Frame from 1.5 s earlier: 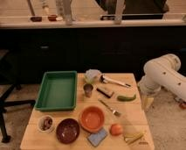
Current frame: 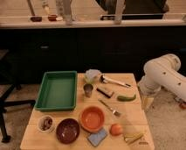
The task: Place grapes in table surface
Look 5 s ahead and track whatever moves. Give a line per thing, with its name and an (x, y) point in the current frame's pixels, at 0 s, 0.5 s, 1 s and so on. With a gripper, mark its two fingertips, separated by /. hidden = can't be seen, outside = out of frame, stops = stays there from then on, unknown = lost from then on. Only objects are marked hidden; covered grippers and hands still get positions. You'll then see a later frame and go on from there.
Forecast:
robot's right gripper: (143, 108)/(137, 87) (143, 108)/(137, 87) (143, 108)/(137, 87) (140, 107)/(134, 86) (125, 109)/(116, 89) (114, 117)/(103, 97) (105, 124)/(93, 104) (105, 124)/(93, 104) (103, 123)/(92, 102) (91, 120)/(81, 99) (78, 120)/(67, 101)

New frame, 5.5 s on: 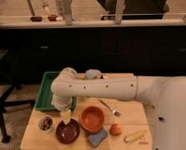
bunch of red grapes: (46, 123) (46, 123) (46, 123) (46, 123) (46, 123) (46, 123) (46, 123) (45, 124) (42, 124) stops
white paper cup: (46, 124) (46, 124) (46, 124) (46, 124) (46, 124) (46, 124) (46, 124) (45, 124) (43, 124) stops
robot's right gripper: (65, 123)/(52, 105) (62, 123)/(48, 107) (64, 122)/(49, 106) (61, 118)/(43, 104) (56, 118)/(34, 110) (53, 122)/(29, 116) (51, 125)/(26, 121) (52, 124)/(28, 120) (47, 123)/(35, 121) (43, 121)/(42, 121) (42, 120)/(40, 119)

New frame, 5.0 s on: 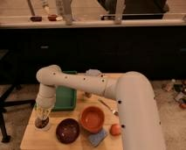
bunch of red grapes: (42, 122) (41, 121) (40, 115) (40, 108) (38, 106) (36, 104) (36, 100) (44, 95) (54, 92) (58, 91) (62, 90)
white paper cup: (42, 123) (42, 122) (41, 121) (42, 118) (42, 120) stops
robot's right gripper: (42, 120)/(40, 119) (37, 117)/(35, 117) (34, 109)/(32, 108) (34, 103)/(32, 102) (33, 100)/(32, 100) (31, 98)/(29, 98) (29, 94)/(27, 94) (40, 88)/(39, 88) (55, 85)/(54, 84) stops

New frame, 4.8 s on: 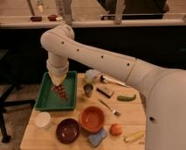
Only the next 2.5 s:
bunch of red grapes: (60, 91) (65, 89) (72, 88) (82, 90) (91, 92) (99, 94)
robot's right gripper: (56, 85)/(55, 84) (58, 83)/(57, 82) (73, 80)/(71, 79) (81, 82)/(80, 80) (92, 84)/(91, 83) (101, 87)/(100, 85)

